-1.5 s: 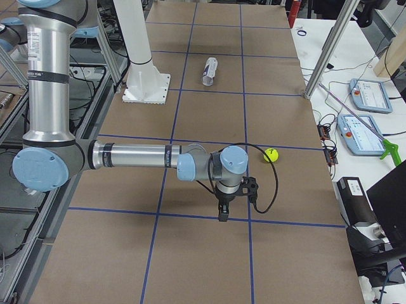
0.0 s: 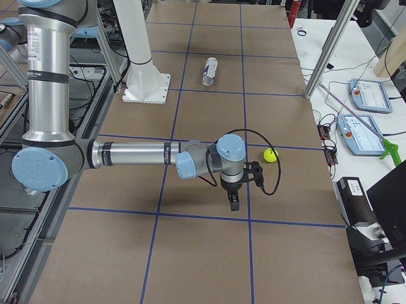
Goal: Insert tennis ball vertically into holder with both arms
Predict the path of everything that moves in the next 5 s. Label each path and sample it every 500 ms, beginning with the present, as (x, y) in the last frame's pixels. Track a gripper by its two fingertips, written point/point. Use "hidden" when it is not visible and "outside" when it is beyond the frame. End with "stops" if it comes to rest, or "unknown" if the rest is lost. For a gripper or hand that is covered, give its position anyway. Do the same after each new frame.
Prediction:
robot's left gripper: outside outside outside outside (264, 1)/(254, 4) (255, 23)/(242, 24) (238, 44)/(224, 43) (234, 50)/(220, 49) (229, 58)/(215, 57) (213, 66)/(199, 65) (210, 73)/(196, 72)

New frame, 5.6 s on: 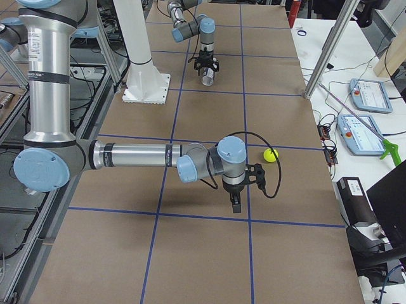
clear tennis ball can: (210, 72) (210, 72) (210, 72) (211, 72) (211, 72) (212, 72) (213, 68) (215, 64) (217, 61) (220, 57) (220, 62)
robot's left gripper: (213, 78)/(199, 77) (214, 79)/(201, 78) (216, 84)/(203, 83) (216, 85)/(203, 84) (217, 85)/(204, 84) (217, 84)/(205, 84) (218, 83)/(207, 82) (222, 71)/(210, 71) (224, 63)/(212, 63) (228, 58)/(215, 59) (236, 58)/(223, 60)

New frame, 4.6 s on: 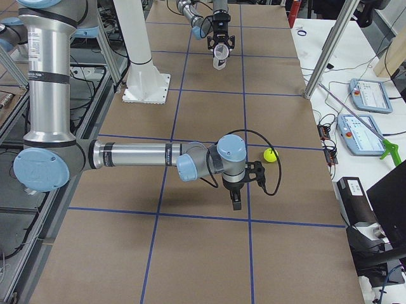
clear tennis ball can: (220, 56) (220, 63) (221, 70) (220, 74) (219, 74) (219, 74) (219, 74) (219, 75) stops
yellow tennis ball: hidden hidden hidden (231, 155) (231, 155) (231, 155) (231, 155) (231, 155) (232, 150) (235, 124) (238, 97)
robot's left gripper: (230, 58)/(216, 59) (236, 59)/(223, 61) (231, 64)/(219, 66) (229, 67)/(217, 68) (229, 67)/(216, 68) (228, 67)/(216, 69) (228, 67)/(216, 69) (228, 68)/(215, 69) (227, 68)/(215, 69) (227, 68)/(215, 69) (225, 70)/(213, 71)
robot's right gripper: (233, 185)/(237, 206) (233, 179)/(237, 200) (241, 159)/(242, 179) (249, 137)/(247, 155) (245, 134)/(244, 149) (236, 136)/(236, 151) (233, 144)/(233, 158) (232, 149)/(232, 163) (232, 151)/(232, 161) (234, 134)/(234, 144) (239, 94)/(238, 105)

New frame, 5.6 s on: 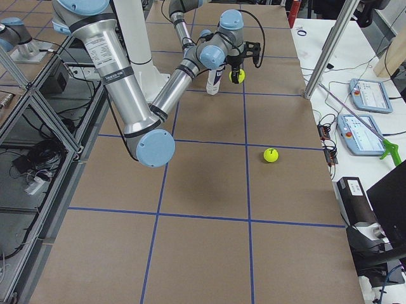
yellow tennis ball: (237, 75) (237, 67) (237, 63) (236, 58) (235, 54) (233, 54) (232, 54) (230, 52) (228, 50) (224, 55) (221, 59)
robot's right gripper: (238, 72)/(237, 83) (239, 61)/(237, 72) (238, 56)/(236, 67) (237, 53)/(235, 64) (236, 50)/(233, 61) (234, 50)/(232, 61) (233, 50)/(231, 61) (232, 47)/(229, 58) (230, 47)/(227, 57) (225, 53)/(222, 62) (223, 58)/(220, 66)

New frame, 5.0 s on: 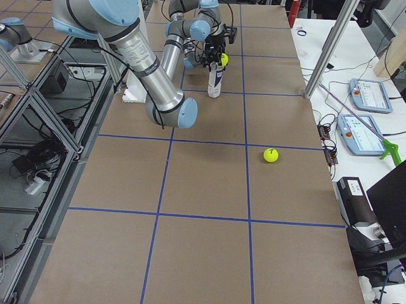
yellow tennis ball: (221, 60) (216, 75) (215, 85) (214, 91) hidden hidden hidden (214, 91) stops
yellow tennis ball: (271, 155) (271, 155) (271, 155) (271, 155) (271, 155) (271, 155) (271, 155) (271, 155) (271, 155) (264, 130) (256, 102)
robot's right gripper: (223, 58)/(220, 66) (223, 57)/(219, 67) (223, 55)/(219, 66) (233, 56)/(231, 68) (260, 77)/(263, 90) (289, 114)/(294, 127) (283, 135)/(289, 149) (271, 144)/(276, 157) (267, 149)/(272, 161) (269, 143)/(273, 152) (263, 106)/(264, 115)

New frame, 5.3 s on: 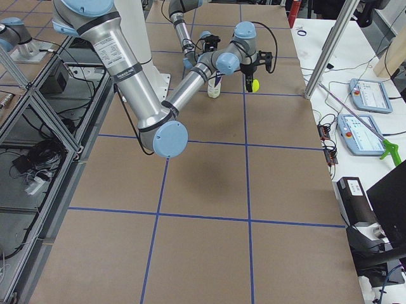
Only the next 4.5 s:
yellow tennis ball: (252, 85) (236, 68) (225, 58) (221, 61) (218, 65) (216, 71) (216, 77) (215, 82) stops
robot's left gripper: (223, 71)/(210, 72) (223, 71)/(210, 72) (223, 71)/(210, 72) (223, 71)/(210, 72) (223, 71)/(210, 72) (223, 71)/(210, 72) (223, 70)/(210, 72) (223, 70)/(209, 72) (223, 67)/(208, 68) (224, 57)/(208, 58)
robot's right gripper: (251, 82)/(250, 92) (238, 58)/(235, 67) (224, 54)/(220, 63) (219, 55)/(215, 63) (219, 51)/(214, 63) (219, 50)/(214, 62) (224, 52)/(220, 64) (237, 59)/(234, 71) (250, 74)/(251, 87) (259, 89)/(261, 103)

